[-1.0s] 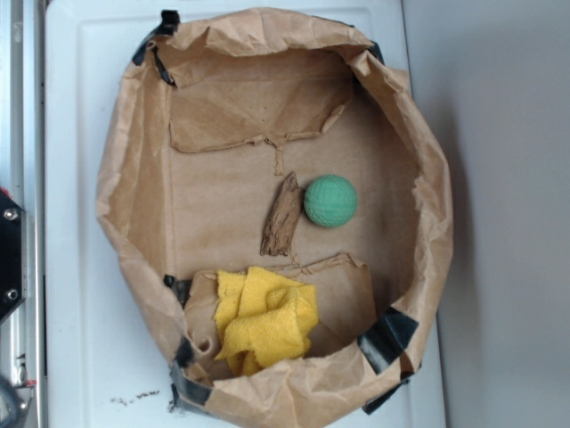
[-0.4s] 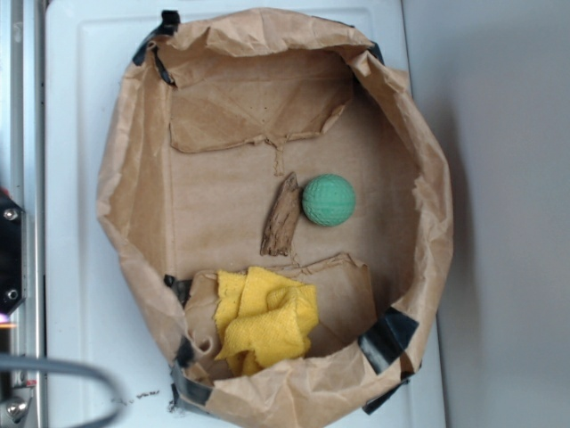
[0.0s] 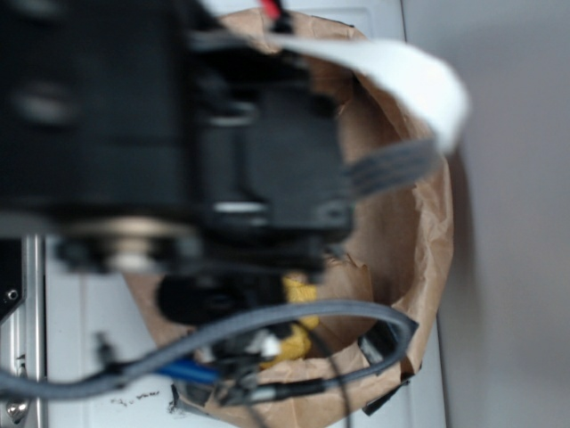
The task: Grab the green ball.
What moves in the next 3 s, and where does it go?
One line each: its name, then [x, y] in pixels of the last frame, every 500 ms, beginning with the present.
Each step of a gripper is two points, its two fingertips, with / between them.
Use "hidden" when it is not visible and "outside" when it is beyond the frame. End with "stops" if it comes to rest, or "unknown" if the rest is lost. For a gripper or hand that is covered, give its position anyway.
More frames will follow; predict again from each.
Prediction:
green ball: hidden hidden [329, 200] [331, 200] [339, 202] [302, 189] [234, 166]
black robot gripper: [200, 138]/[200, 250] [266, 143]/[266, 256] [325, 147]/[325, 241] [327, 158]/[327, 240] [347, 172]/[347, 234] [308, 163]/[307, 215] [242, 138]/[239, 193]

